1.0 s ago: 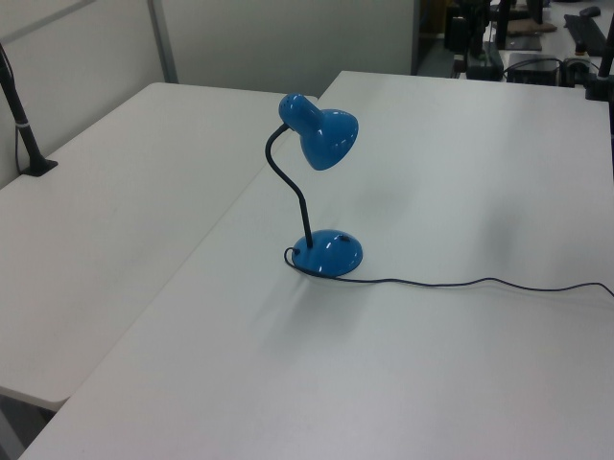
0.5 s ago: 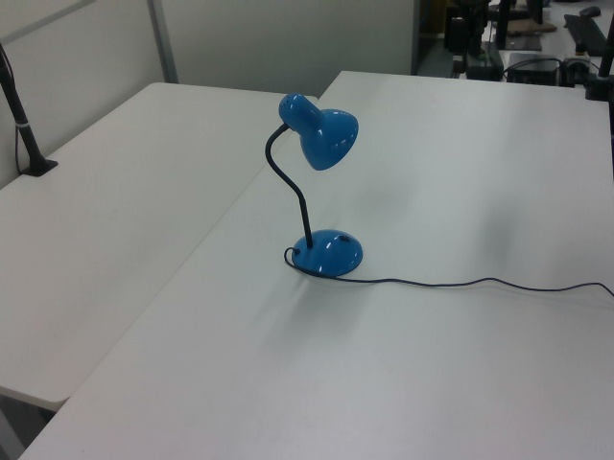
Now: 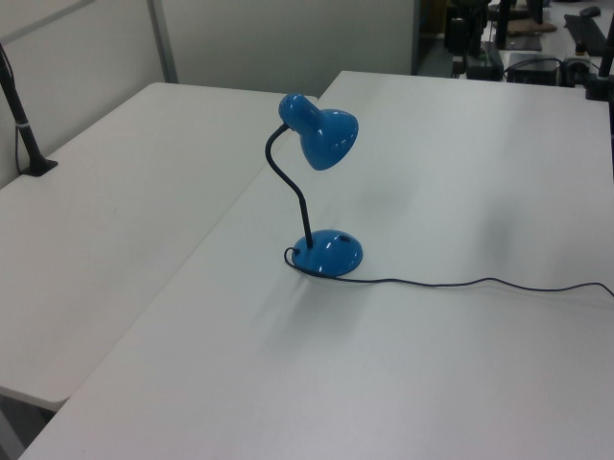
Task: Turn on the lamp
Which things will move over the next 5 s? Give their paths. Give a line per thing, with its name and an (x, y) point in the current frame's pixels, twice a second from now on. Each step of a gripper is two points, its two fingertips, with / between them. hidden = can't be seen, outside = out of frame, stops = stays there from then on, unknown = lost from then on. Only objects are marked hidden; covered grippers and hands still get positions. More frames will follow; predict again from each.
gripper: (474, 56)/(460, 73) (466, 66)/(461, 77) (445, 89)/(445, 89) (405, 144)/(405, 144) (370, 190)/(370, 190) (350, 218)/(350, 219) (345, 228)/(345, 228) (342, 233)/(342, 233) (334, 227)/(334, 227) (335, 228)/(335, 228) (338, 230)/(338, 230)

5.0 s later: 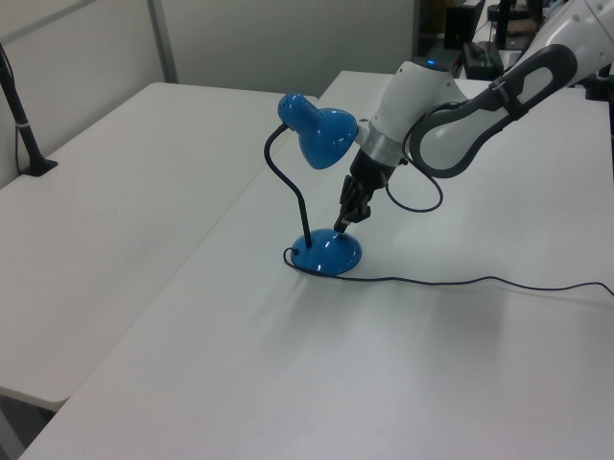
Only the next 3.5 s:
blue desk lamp: (316, 185) (316, 185) (315, 185) (306, 187) (300, 189) stops
gripper: (338, 230)/(338, 230) (341, 234)/(341, 235) (339, 235)/(339, 235) (330, 237)/(330, 237) (325, 238)/(325, 239) (318, 238)/(318, 238) (341, 210)/(341, 211) (450, 130)/(449, 139)

